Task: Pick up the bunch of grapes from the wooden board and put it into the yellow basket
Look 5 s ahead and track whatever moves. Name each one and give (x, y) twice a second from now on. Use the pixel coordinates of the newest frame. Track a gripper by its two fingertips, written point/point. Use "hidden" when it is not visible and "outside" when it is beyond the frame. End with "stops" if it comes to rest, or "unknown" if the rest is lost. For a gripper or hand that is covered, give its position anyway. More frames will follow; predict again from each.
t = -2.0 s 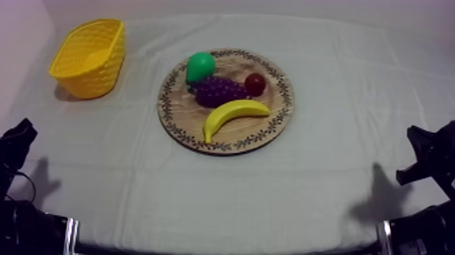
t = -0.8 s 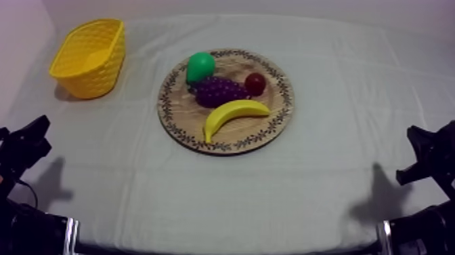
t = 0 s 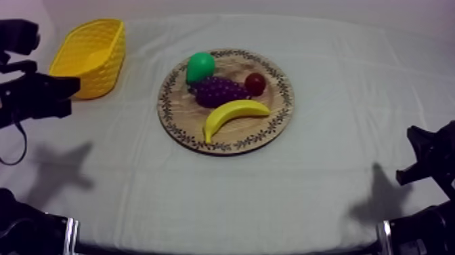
robot's left gripper: (77, 94)/(77, 94) (114, 64)/(114, 64) (141, 40)/(141, 40) (174, 36)/(174, 36) (202, 37)/(203, 38) (202, 40)/(205, 55) (200, 40)/(208, 71) (203, 44)/(211, 83) (208, 50)/(215, 89) (215, 58)/(221, 96) (216, 65)/(221, 102)

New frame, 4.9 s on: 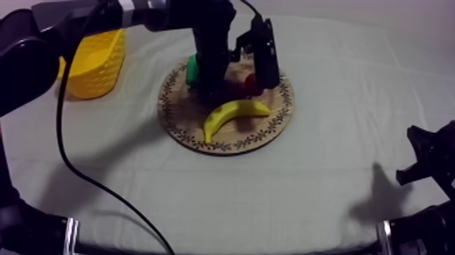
purple bunch of grapes: (220, 92) (220, 92) (220, 92) (220, 92) (220, 92) (220, 91) (220, 90) (217, 82) (211, 66) (206, 47) (180, 27)
robot's left gripper: (215, 64)/(220, 100) (218, 68)/(223, 105) (218, 71)/(223, 107) (218, 72)/(224, 107) (220, 75)/(226, 110) (218, 76)/(224, 110) (220, 80)/(225, 108) (216, 76)/(223, 104) (209, 62)/(217, 92) (203, 42)/(214, 73) (181, 24)/(197, 51)

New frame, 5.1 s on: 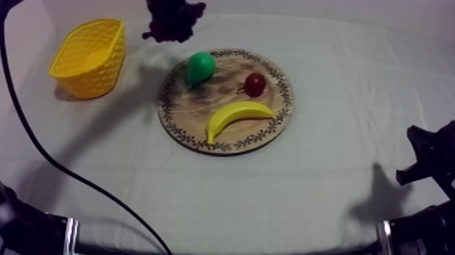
purple bunch of grapes: (174, 24) (126, 18) (89, 19) (75, 25) (81, 40) (85, 51) (87, 60) (90, 70) stops
robot's left gripper: (170, 20)/(188, 45) (118, 12)/(140, 28) (82, 14)/(106, 22) (65, 20)/(89, 24) (75, 38)/(99, 40) (75, 52)/(106, 53) (62, 47)/(94, 44) (54, 49)/(78, 47) (40, 55)/(59, 55) (29, 94)/(34, 93) (30, 121)/(31, 121)

